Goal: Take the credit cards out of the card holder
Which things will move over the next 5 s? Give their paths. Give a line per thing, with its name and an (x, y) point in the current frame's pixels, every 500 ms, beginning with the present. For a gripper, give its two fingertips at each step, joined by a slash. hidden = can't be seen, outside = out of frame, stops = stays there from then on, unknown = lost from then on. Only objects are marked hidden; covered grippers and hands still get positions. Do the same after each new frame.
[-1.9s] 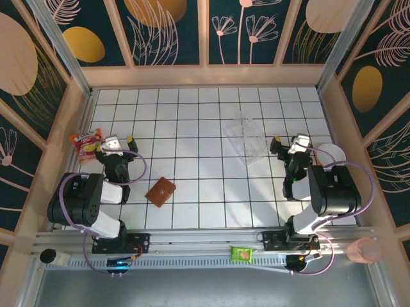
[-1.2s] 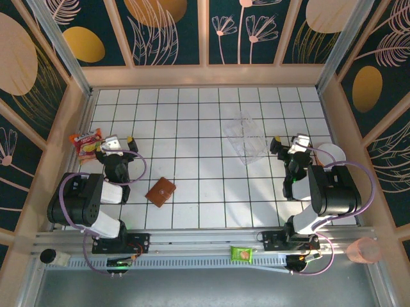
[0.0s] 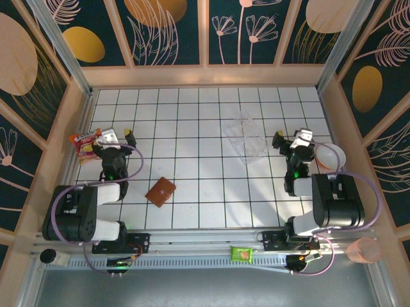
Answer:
clear plastic organizer tray: (245, 138) (245, 138) (245, 138) (245, 138) (225, 143) (205, 149) stops
robot's left gripper: (100, 138)/(123, 130) (96, 142)/(109, 124) (130, 141)/(137, 130) (142, 143)/(149, 136) (146, 143)/(153, 136) stops
robot's right gripper: (284, 130)/(306, 135) (297, 116)/(312, 130) (259, 130)/(273, 136) (258, 138)/(268, 140) (240, 141)/(244, 140) (215, 148)/(226, 144) (209, 149)/(221, 153) (212, 159)/(224, 164) (218, 154)/(226, 157) (223, 149)/(228, 149) (227, 141)/(231, 141)

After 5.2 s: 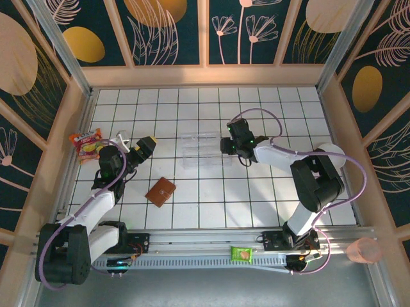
brown leather card holder: (161, 192) (161, 192) (161, 192) (161, 192) (164, 192) (172, 190) (181, 187) (190, 184) (196, 177) (202, 171) (201, 170)
robot's left gripper: (146, 145)/(153, 137) (144, 147)/(151, 139) (140, 162)/(145, 153) (148, 180)/(152, 172) (156, 182)/(161, 175) (158, 182)/(162, 174) (157, 180)/(164, 172) (173, 172)/(179, 169) (192, 170)/(194, 172) (197, 174)/(198, 175) (197, 173)/(197, 173)
robot's right gripper: (224, 142)/(233, 142) (210, 149)/(217, 149) (179, 184)/(187, 182) (173, 185)/(181, 184) (172, 187)/(180, 186) (172, 183)/(173, 183) (186, 181)/(186, 181) (196, 177)/(196, 177) (207, 167)/(207, 167) (211, 163)/(211, 163) (202, 162)/(211, 159)

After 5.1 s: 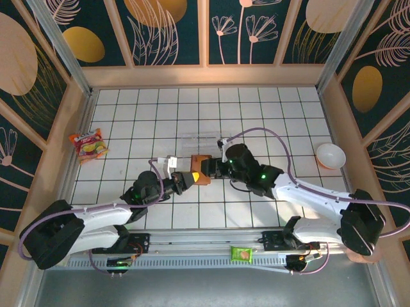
brown leather card holder: (201, 169) (197, 168) (195, 168) (193, 168) (196, 174) (202, 187) (202, 189) (200, 189) (198, 189) (197, 189) (191, 190)
robot's left gripper: (196, 172)/(197, 172) (193, 170)/(194, 170) (190, 170)/(191, 170) (190, 171)/(191, 171) (190, 173)/(190, 173) (190, 188)/(194, 187) (181, 185)/(192, 183) (168, 179)/(179, 176) (169, 182)/(179, 179) (177, 182)/(188, 179) (182, 183)/(187, 182)
robot's right gripper: (201, 161)/(212, 159) (195, 163)/(207, 162) (196, 163)/(203, 162) (198, 162)/(199, 162) (215, 167)/(215, 167) (217, 180)/(217, 180) (214, 182)/(214, 182) (193, 175)/(193, 175) (212, 178)/(212, 178) (202, 176)/(202, 176) (198, 176)/(198, 176)

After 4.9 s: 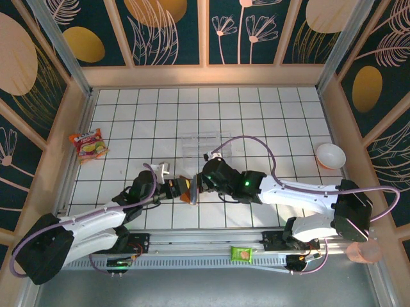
brown leather card holder: (191, 190) (191, 191) (190, 192) (194, 192) (199, 191) (198, 191) (198, 191) (199, 191) stops
robot's left gripper: (181, 183)/(188, 181) (184, 182)/(185, 181) (181, 184)/(181, 184) (178, 187)/(178, 187) (178, 189)/(178, 189) (171, 184)/(176, 183) (200, 183)/(202, 183) (206, 191)/(206, 191) (207, 191)/(208, 191) (206, 191)/(206, 191) (190, 190)/(192, 190)
robot's right gripper: (198, 175)/(198, 175) (199, 176)/(199, 176) (195, 176)/(195, 176) (201, 179)/(201, 179) (221, 186)/(232, 186) (220, 177)/(233, 176) (222, 180)/(232, 180) (229, 184)/(237, 184) (229, 175)/(229, 175) (214, 194)/(214, 194) (216, 191)/(216, 191)

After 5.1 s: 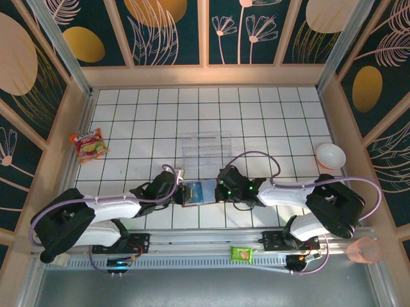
blue credit card: (195, 192) (195, 192) (196, 191) (197, 191) (197, 191) (198, 191) (199, 192) (202, 193) (201, 193) (202, 193) (208, 191)
robot's right gripper: (216, 191)/(216, 191) (214, 189)/(216, 188) (196, 181)/(201, 181) (198, 183)/(204, 183) (199, 184)/(204, 185) (201, 186)/(202, 186) (205, 187)/(206, 187) (206, 188)/(209, 188) (207, 188)/(208, 188) (206, 188)/(206, 188) (213, 184)/(213, 184)

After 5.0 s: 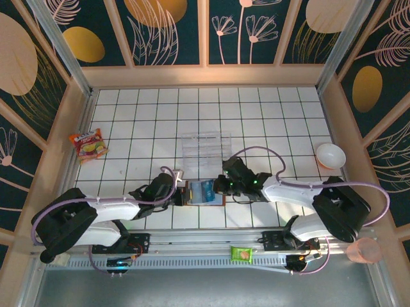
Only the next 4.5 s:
blue credit card: (208, 191) (209, 191) (210, 191) (212, 186) (208, 167) (198, 144) (193, 139) (194, 140) (194, 143) (194, 147)
robot's left gripper: (191, 192)/(191, 192) (191, 192)/(191, 192) (192, 191)/(192, 191) (193, 191)/(193, 191) (190, 188)/(197, 189) (177, 180)/(188, 179) (167, 187)/(177, 183) stops
robot's right gripper: (213, 184)/(213, 184) (215, 183)/(215, 183) (210, 184)/(212, 184) (213, 184)/(213, 184) (209, 162)/(209, 162) (198, 138)/(198, 138) (193, 136)/(193, 136) (194, 137)/(194, 137) (193, 141)/(193, 141) (193, 145)/(193, 145)

